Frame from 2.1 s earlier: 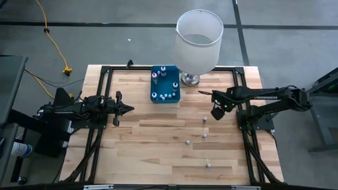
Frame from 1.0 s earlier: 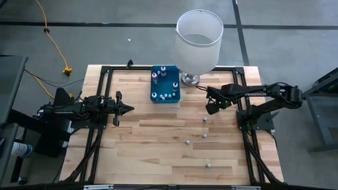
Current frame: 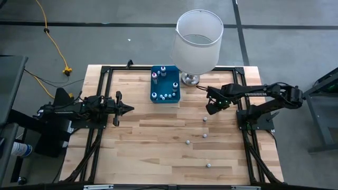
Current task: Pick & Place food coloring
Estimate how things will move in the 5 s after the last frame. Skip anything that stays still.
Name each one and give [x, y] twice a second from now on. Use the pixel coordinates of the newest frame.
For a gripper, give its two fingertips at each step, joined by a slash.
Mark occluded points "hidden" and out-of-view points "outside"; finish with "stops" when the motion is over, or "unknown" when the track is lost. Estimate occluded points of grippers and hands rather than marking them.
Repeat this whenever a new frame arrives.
robot's right gripper: [217, 109]/[219, 108] [216, 109]/[217, 108] [206, 102]/[207, 102] [190, 103]/[190, 102] [179, 99]/[180, 98] [176, 96]/[177, 95] [175, 97]/[176, 96] [175, 97]/[177, 96] [175, 98]/[176, 97] [173, 99]/[177, 96] [171, 97]/[174, 94]

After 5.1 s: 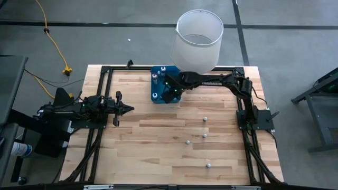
robot's right gripper: [170, 96]/[173, 93] [173, 105]/[177, 102] [193, 124]/[195, 119] [208, 123]/[211, 119] [204, 119]/[208, 113] [203, 120]/[207, 115] [204, 120]/[207, 117] [204, 120]/[205, 118] [199, 121]/[200, 119] [184, 116]/[184, 114] [167, 106]/[168, 104]

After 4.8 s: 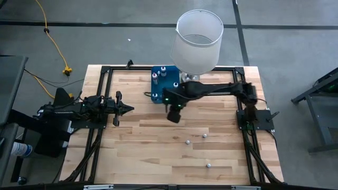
robot's right gripper: [172, 110]/[173, 109] [163, 100]/[163, 98] [162, 91]/[163, 89] [160, 90]/[161, 89] [161, 88]/[163, 87] [162, 90]/[163, 89] [161, 88]/[162, 87] [160, 86]/[161, 85] [161, 87]/[162, 85] [162, 87]/[164, 86] [161, 89]/[163, 87]

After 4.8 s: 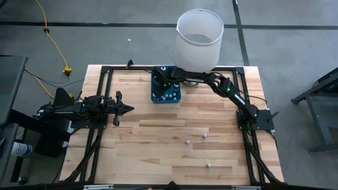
robot's right gripper: [162, 89]/[163, 87] [161, 90]/[163, 88] [157, 91]/[161, 87] [155, 88]/[158, 85] [150, 84]/[153, 80] [142, 93]/[145, 89] [156, 111]/[157, 106] [176, 123]/[176, 118] [189, 127]/[189, 122] [208, 138]/[207, 132] [208, 139]/[207, 133]

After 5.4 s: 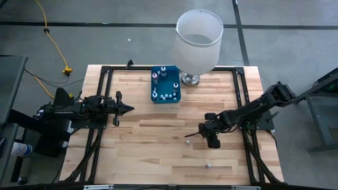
robot's right gripper: [206, 137]/[205, 132] [204, 139]/[204, 134] [204, 138]/[204, 135] [204, 137]/[204, 135] [200, 138]/[200, 136] [187, 130]/[187, 128] [163, 115]/[164, 114] [161, 97]/[162, 95] [162, 91]/[163, 90] stops

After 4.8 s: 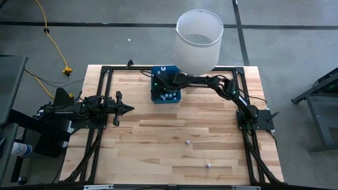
robot's right gripper: [162, 90]/[164, 90] [163, 90]/[164, 90] [161, 91]/[165, 89] [159, 90]/[163, 88] [158, 94]/[162, 91] [169, 115]/[171, 110] [187, 133]/[188, 128] [216, 153]/[215, 148] [220, 161]/[218, 155] [216, 169]/[211, 162] [212, 168]/[206, 162]

